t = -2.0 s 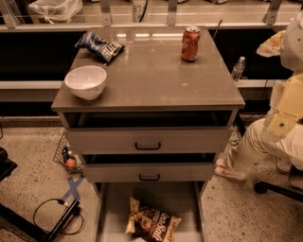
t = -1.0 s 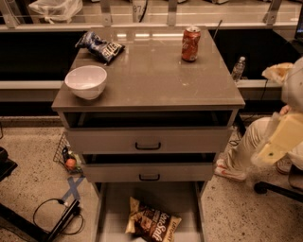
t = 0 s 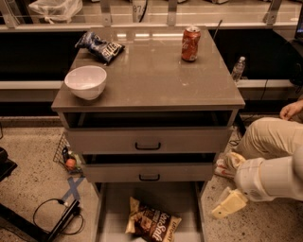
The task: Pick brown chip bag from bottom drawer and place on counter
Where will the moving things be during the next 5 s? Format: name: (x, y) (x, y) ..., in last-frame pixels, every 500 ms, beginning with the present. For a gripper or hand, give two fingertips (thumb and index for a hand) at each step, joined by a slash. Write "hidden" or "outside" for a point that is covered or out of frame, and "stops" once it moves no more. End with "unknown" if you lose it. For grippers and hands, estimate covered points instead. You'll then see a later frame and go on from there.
robot gripper: (213, 215)/(227, 156) (206, 209)/(224, 156) (199, 207)/(223, 156) (188, 208)/(214, 162) (183, 216)/(207, 174) (181, 218)/(206, 177) (176, 220)/(201, 180) (167, 234)/(189, 197) (160, 240)/(180, 205) (156, 240)/(172, 208) (151, 240)/(164, 211)

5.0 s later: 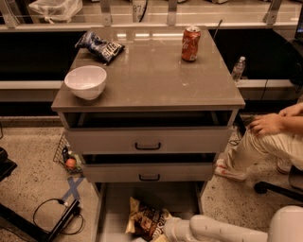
brown chip bag: (152, 223) (149, 227) (147, 231) (147, 233) (146, 233) (147, 230) (154, 227) (165, 223) (174, 215) (174, 207) (175, 185)
robot gripper: (151, 240)/(164, 211) (141, 239)/(153, 215) (141, 234)/(147, 221) (141, 231)/(145, 224) (140, 228)/(143, 225) (147, 226)/(150, 219) (158, 224)/(161, 216) (169, 220)/(173, 212) (179, 210)/(185, 201) (179, 202)/(185, 194) (181, 178)/(187, 171)

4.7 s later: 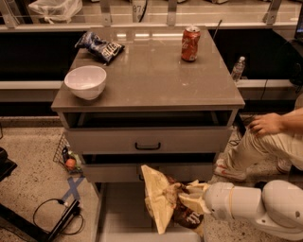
brown chip bag: (174, 201) (176, 176) (182, 149) (188, 127) (192, 114) (191, 97) (189, 74) (187, 59) (185, 58) (184, 59) (178, 68)
robot gripper: (179, 196)/(185, 188) (182, 170)/(189, 163) (187, 142)/(196, 135) (194, 118)/(203, 112) (197, 104)/(207, 99) (195, 86)/(204, 81) (192, 62)/(200, 56) (190, 47)/(197, 40) (187, 47)/(195, 39) (186, 47)/(194, 37) (179, 55)/(195, 32)
human hand on the left: (254, 117)/(248, 126) (255, 117)/(248, 126) outside outside (255, 124)/(247, 131) (252, 125)/(247, 134) (254, 124)/(248, 133) (262, 116)/(256, 123) (282, 90)/(276, 96) (299, 80)/(294, 84) outside
human hand on the right: (287, 118)/(282, 117) (287, 118)/(282, 117) outside outside outside (285, 124)/(279, 123) (285, 124)/(279, 123) (285, 124)/(279, 123) outside outside outside

